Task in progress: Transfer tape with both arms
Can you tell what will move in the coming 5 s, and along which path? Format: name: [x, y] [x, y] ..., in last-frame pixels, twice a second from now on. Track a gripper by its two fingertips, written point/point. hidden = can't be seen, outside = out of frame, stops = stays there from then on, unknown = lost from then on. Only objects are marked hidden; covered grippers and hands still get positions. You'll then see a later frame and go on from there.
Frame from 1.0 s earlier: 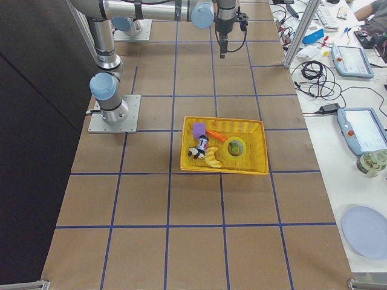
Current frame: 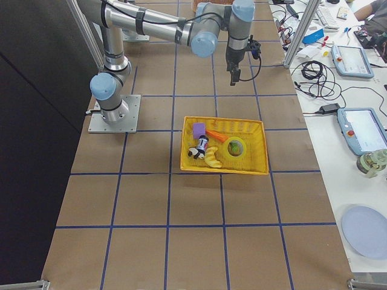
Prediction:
yellow tape roll: [234, 149] [234, 149] [234, 149] [234, 150] [231, 137] [225, 105] [219, 72] [212, 67] [205, 65] stops
right gripper: [233, 85]/[237, 82] [240, 125]/[245, 122] [239, 135]/[244, 133] [237, 142]/[242, 140] [233, 132]/[238, 130] [226, 99]/[230, 97] [219, 66]/[223, 63] [218, 61]/[221, 57] stops

